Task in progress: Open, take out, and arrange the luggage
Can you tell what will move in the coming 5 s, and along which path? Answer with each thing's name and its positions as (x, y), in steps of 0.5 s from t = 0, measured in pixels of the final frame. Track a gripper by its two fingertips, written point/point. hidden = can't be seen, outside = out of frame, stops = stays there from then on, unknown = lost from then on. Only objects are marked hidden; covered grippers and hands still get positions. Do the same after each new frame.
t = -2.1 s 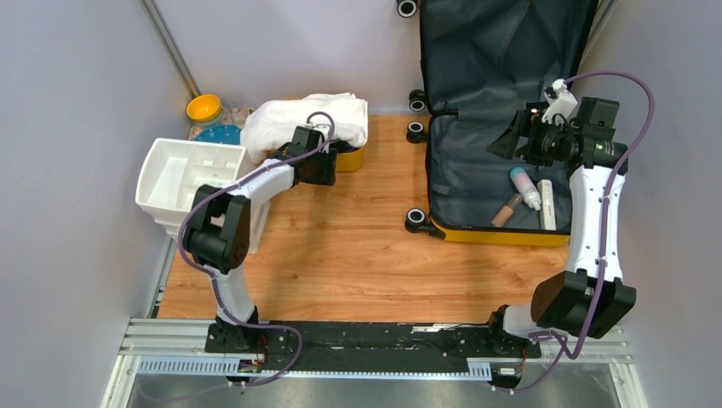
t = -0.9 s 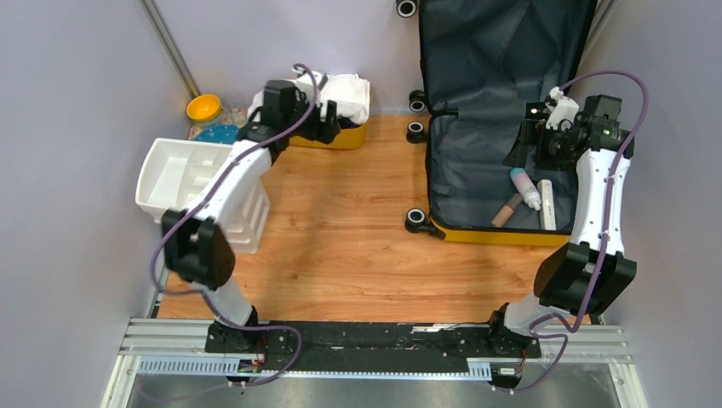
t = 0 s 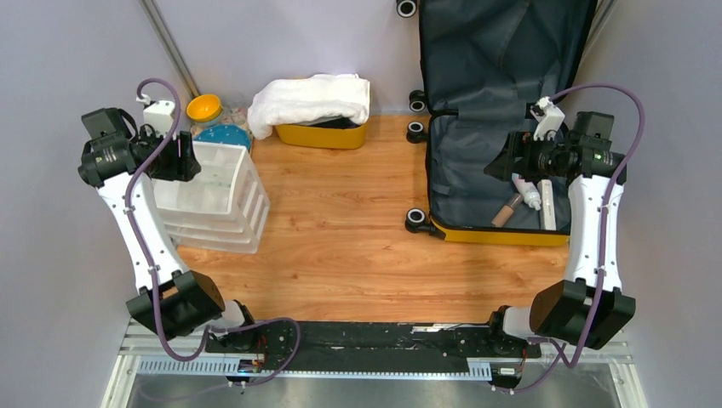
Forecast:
white drawer organizer: (204, 194) (204, 194) (240, 194) (297, 178) (338, 166) (350, 160) stops
white bottle with pink and teal base: (526, 187) (526, 187) (526, 187) (526, 187) (526, 187) (526, 187) (526, 187) (523, 187) (519, 186) (517, 163) (470, 162)
robot's left gripper: (179, 165)/(200, 168) (189, 175)/(190, 175) (226, 174)/(226, 174) (290, 154)/(290, 154) (334, 142)/(334, 142) (328, 134)/(353, 130) (297, 127)/(320, 128) (315, 141)/(333, 146) (311, 134)/(329, 145) (310, 122)/(328, 141) (394, 159)/(390, 190)
robot's right gripper: (486, 170)/(510, 169) (485, 171)/(509, 171) (485, 170)/(509, 170) (488, 172)/(513, 174) (490, 173)/(517, 175) (510, 172)/(540, 175) (520, 187)/(546, 191) (514, 180)/(537, 180) (509, 189)/(526, 187) (509, 170)/(522, 169) (466, 145)/(476, 152)

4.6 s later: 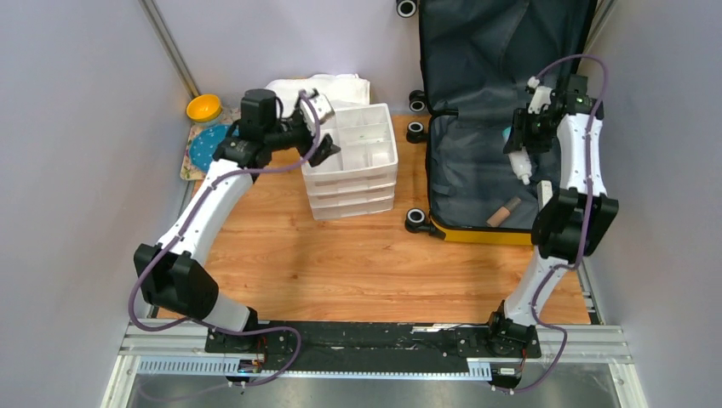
white bottle with pink and teal base: (517, 154) (452, 164) (434, 184) (432, 191) (429, 191) (412, 161) (361, 98) (346, 106) stops
robot's left gripper: (327, 123)/(341, 149) (413, 178)/(405, 207) (432, 212)/(420, 231) (444, 203)/(436, 215) (444, 199)/(439, 209) (431, 110)/(438, 131) (353, 64)/(368, 71) (342, 86)/(356, 91) (341, 89)/(362, 97) (318, 79)/(343, 90) (309, 99)/(334, 111)
robot's right gripper: (506, 152)/(520, 153) (442, 155)/(450, 163) (419, 180)/(426, 188) (420, 183)/(429, 191) (420, 177)/(432, 189) (499, 99)/(510, 116) (494, 111)/(506, 126) (494, 116)/(508, 131) (494, 141)/(515, 149) (517, 186)/(542, 191) (505, 204)/(527, 214)

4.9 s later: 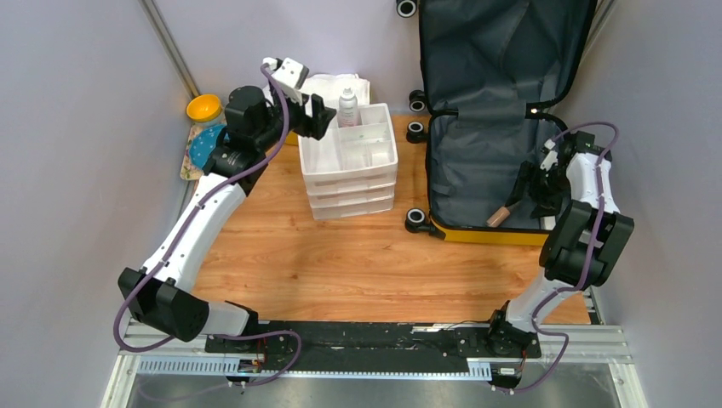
tan makeup bottle with grey cap: (503, 212) (503, 211) (505, 203) (466, 86) (394, 74) (378, 111) stops
robot's left gripper: (309, 96)/(334, 109) (306, 103)/(331, 117) (306, 106)/(331, 120) (288, 102)/(314, 109) (278, 100)/(305, 105) (273, 101)/(300, 105) (274, 100)/(300, 105) (280, 97)/(305, 103) (285, 98)/(309, 103) (285, 98)/(309, 103) (293, 117)/(315, 126)
robot's right gripper: (507, 205)/(530, 215) (495, 201)/(514, 210) (500, 195)/(508, 198) (477, 70)/(486, 70) (377, 56)/(386, 51) (366, 106)/(374, 101) (367, 104)/(390, 90) (520, 84)/(558, 80) (538, 197)/(568, 198) (537, 206)/(563, 204) (539, 199)/(540, 199)

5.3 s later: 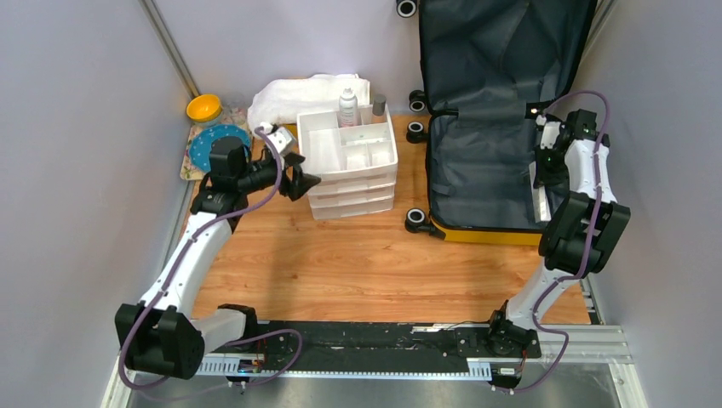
slim white box: (539, 192) (536, 188) (533, 193) (532, 193) (532, 193) (530, 194) stops
robot's left gripper: (306, 160)/(320, 179) (338, 222)/(340, 240) (346, 210)/(348, 221) (353, 197)/(354, 208) (355, 186)/(356, 195) (359, 198)/(358, 206) (363, 189)/(362, 201) (364, 185)/(362, 195) (363, 196)/(360, 203) (366, 190)/(363, 199) (368, 186)/(364, 195)

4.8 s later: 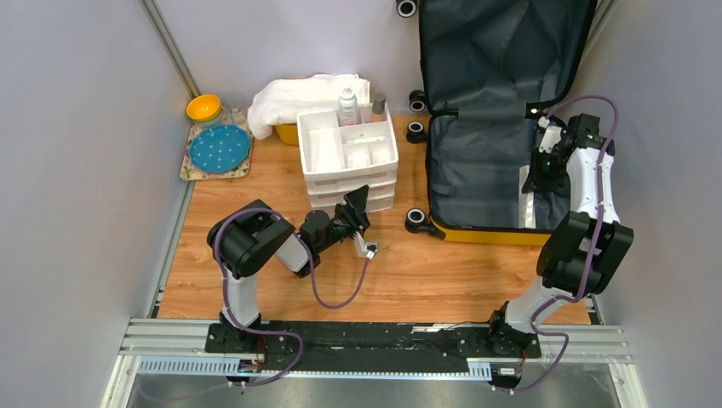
white drawer organizer: (349, 159) (349, 159) (346, 164) (346, 170) (346, 170) (346, 169) (343, 156) (342, 148) stops
white bottle with pink and teal base: (349, 109) (349, 109) (347, 114) (345, 122) (345, 122) (345, 120) (344, 106) (343, 96) stops
tan makeup bottle with grey cap: (378, 110) (378, 110) (376, 115) (376, 121) (376, 121) (375, 119) (374, 107) (373, 99) stops
robot's left gripper: (367, 186)/(363, 195) (367, 188)/(363, 194) (367, 194)/(364, 200) (369, 213)/(364, 218) (367, 206)/(367, 215) (360, 204)/(358, 213) (353, 176)/(352, 186) (356, 180)/(354, 191) (355, 156)/(356, 167) (361, 152)/(360, 163) (348, 159)/(346, 170)

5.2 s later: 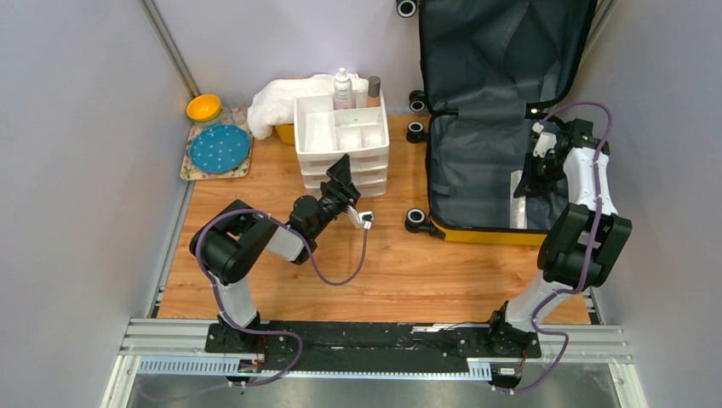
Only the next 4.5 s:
robot's left gripper: (347, 156)/(345, 166) (354, 146)/(351, 156) (362, 160)/(357, 169) (366, 175)/(363, 183) (335, 149)/(343, 176) (330, 166)/(332, 186) (330, 168)/(331, 189) (332, 165)/(332, 185) (335, 159)/(336, 179) (334, 179)/(335, 198)

